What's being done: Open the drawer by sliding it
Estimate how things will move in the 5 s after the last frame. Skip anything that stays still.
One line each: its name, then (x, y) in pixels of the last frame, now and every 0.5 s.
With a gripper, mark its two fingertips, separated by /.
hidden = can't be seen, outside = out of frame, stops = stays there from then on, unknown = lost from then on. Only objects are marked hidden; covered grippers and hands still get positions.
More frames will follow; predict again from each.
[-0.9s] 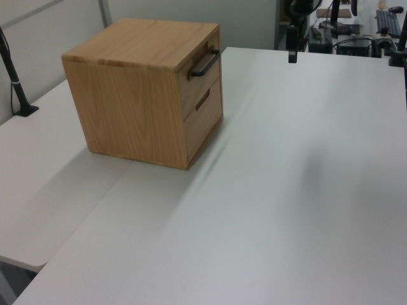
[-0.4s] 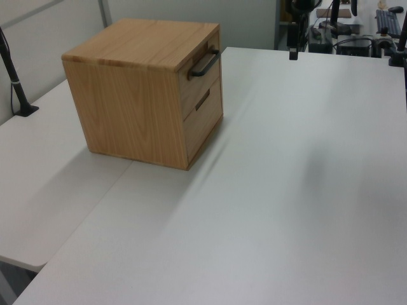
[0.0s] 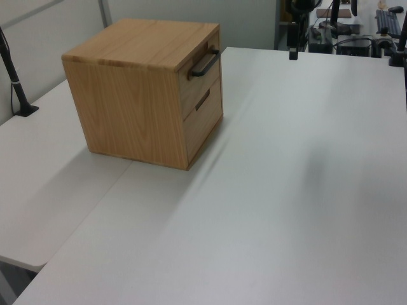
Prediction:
wooden drawer with black handle: (179, 75) (179, 75) (179, 75) (179, 75) (179, 75) (179, 75) (180, 75) (182, 75) (195, 77) (220, 80) (227, 80)
gripper: (300, 47)/(293, 60) (295, 47)/(275, 53) (276, 43)/(249, 36) (243, 57)/(219, 43) (218, 67)/(203, 57) (213, 63)/(206, 59) (215, 68)/(207, 63) (213, 68)/(208, 66) (229, 70)/(225, 67) (259, 72)/(254, 69) (281, 71)/(266, 65)

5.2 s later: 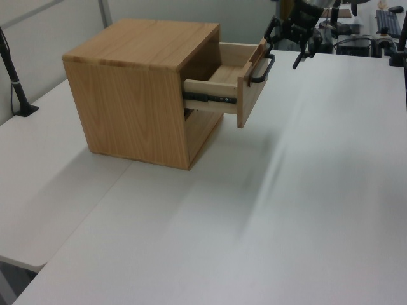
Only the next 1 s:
gripper: (291, 69)/(267, 59) (309, 51)/(283, 49) (326, 44)/(317, 58)

